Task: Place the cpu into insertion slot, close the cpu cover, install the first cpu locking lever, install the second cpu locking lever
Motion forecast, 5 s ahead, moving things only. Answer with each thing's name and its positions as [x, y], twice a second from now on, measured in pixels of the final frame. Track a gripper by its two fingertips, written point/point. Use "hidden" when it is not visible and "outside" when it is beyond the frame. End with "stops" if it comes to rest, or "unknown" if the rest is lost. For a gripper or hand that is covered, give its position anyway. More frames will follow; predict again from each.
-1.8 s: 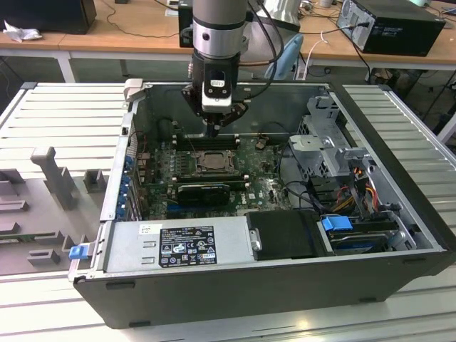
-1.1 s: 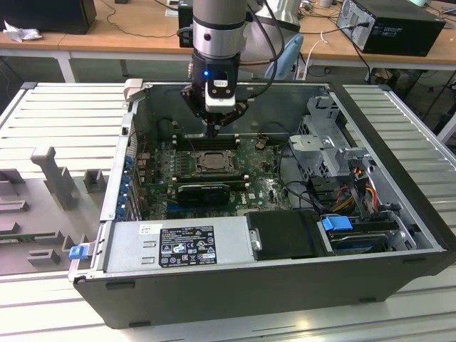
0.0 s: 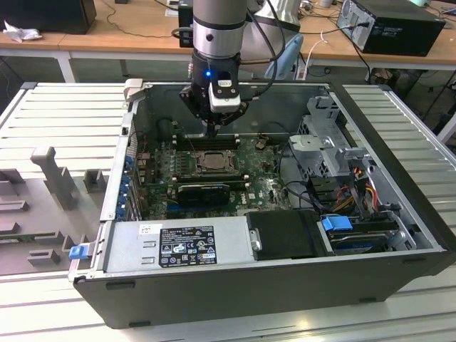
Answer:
gripper: [211, 145]/[210, 145] [210, 145]/[210, 145] [210, 145]/[210, 145] [210, 145]/[210, 145] [210, 145]/[210, 145] [210, 145]/[210, 145] [210, 145]/[210, 145] [211, 145]/[211, 145] [211, 146]/[210, 146] [210, 146]/[210, 146] [198, 146]/[198, 146]

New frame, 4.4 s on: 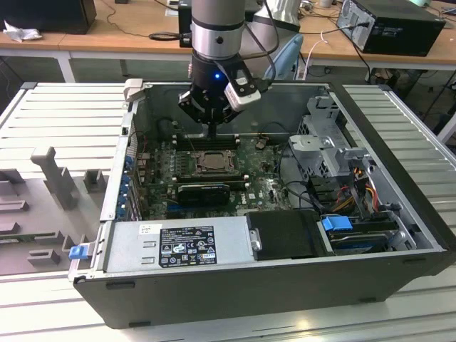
metal cpu locking lever: [190, 140] [190, 140] [190, 140] [190, 140] [190, 140] [190, 140] [190, 140] [191, 140] [197, 141] [210, 145] [210, 145]
gripper: [210, 146]/[210, 146] [200, 146]/[200, 146] [185, 147]/[185, 147] [179, 149]/[179, 149] [178, 147]/[177, 147] [177, 145]/[176, 145] [177, 142]/[177, 142] [182, 142]/[182, 142] [196, 142]/[196, 142] [206, 142]/[206, 142] [207, 140]/[206, 140]

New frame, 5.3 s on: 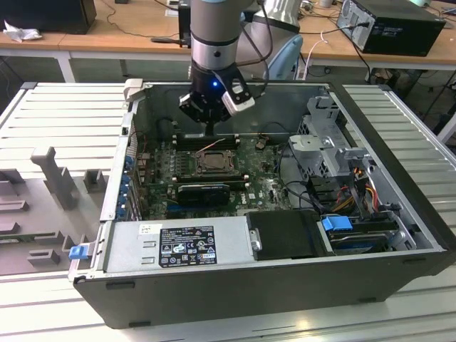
gripper: [208, 142]/[208, 142] [210, 145]/[210, 145] [212, 147]/[211, 147] [214, 149]/[213, 149] [217, 150]/[217, 150] [219, 152]/[219, 152] [219, 154]/[219, 154] stops

